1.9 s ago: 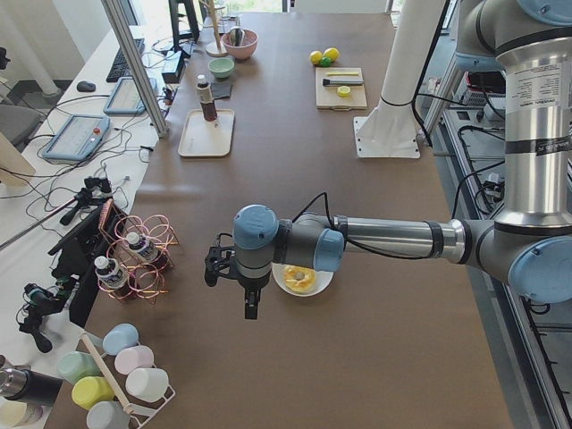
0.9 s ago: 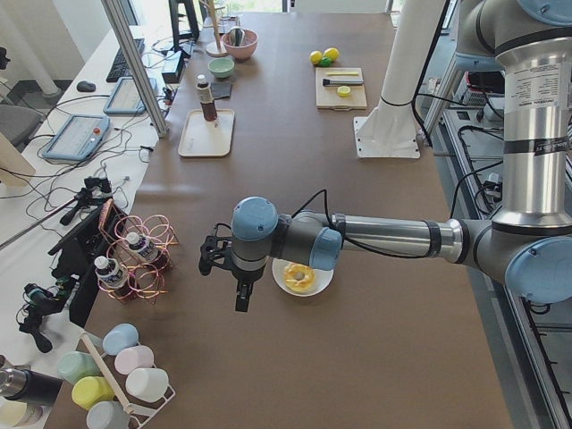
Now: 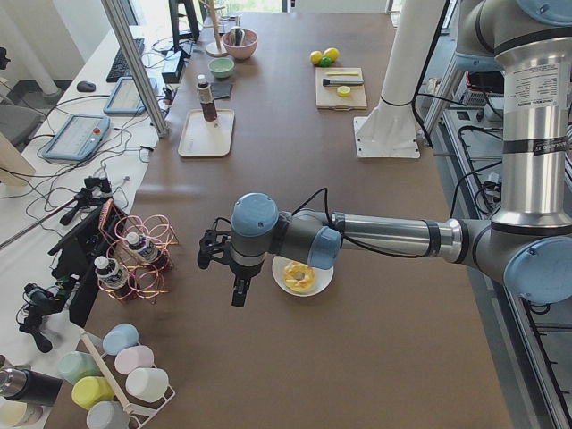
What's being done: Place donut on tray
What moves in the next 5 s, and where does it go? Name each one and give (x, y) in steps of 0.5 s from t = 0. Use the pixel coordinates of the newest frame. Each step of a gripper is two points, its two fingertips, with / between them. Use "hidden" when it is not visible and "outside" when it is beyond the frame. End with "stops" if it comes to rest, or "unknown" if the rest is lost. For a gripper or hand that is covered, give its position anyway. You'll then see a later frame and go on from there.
robot's left gripper: (238, 301)/(246, 269) (240, 306)/(247, 274) (236, 305)/(245, 274) (241, 309)/(250, 278) (247, 312)/(253, 279) (264, 303)/(266, 270) (258, 293)/(263, 261) (264, 304)/(268, 274) (268, 309)/(272, 281) (281, 318)/(285, 290) (288, 307)/(291, 280)

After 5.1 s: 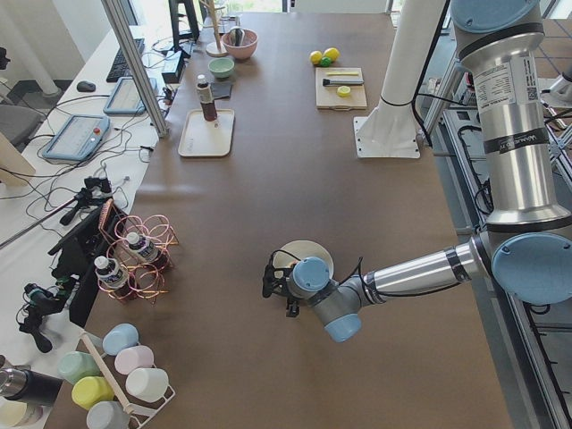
white round plate: (303, 268) (303, 268) (303, 268) (303, 266) (303, 264) (291, 249) (265, 217) (245, 185) (227, 152) (215, 138) (206, 132)
golden glazed donut: hidden hidden (299, 276) (299, 274) (298, 272) (298, 271) hidden hidden (219, 148) (213, 144) (204, 138)
robot's left gripper: (289, 308)/(292, 281) (297, 311)/(300, 286) (299, 307)/(301, 292) (297, 303)/(298, 292) (297, 297)/(297, 296) (297, 283)/(297, 282) (265, 250)/(265, 249) (227, 200)/(227, 200) (218, 165)/(218, 165) (220, 152)/(220, 151) (209, 147)/(209, 147)

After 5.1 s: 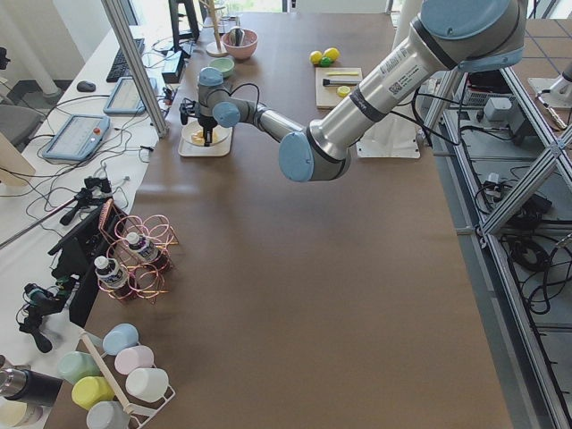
robot's left gripper: (207, 147)/(207, 147) (204, 149)/(204, 149) (204, 148)/(204, 147) (210, 150)/(210, 135) (235, 148)/(235, 131) (249, 175)/(250, 158) (243, 227)/(249, 206) (236, 264)/(245, 238) (245, 296)/(252, 267) (237, 297)/(244, 267) (240, 309)/(245, 276)

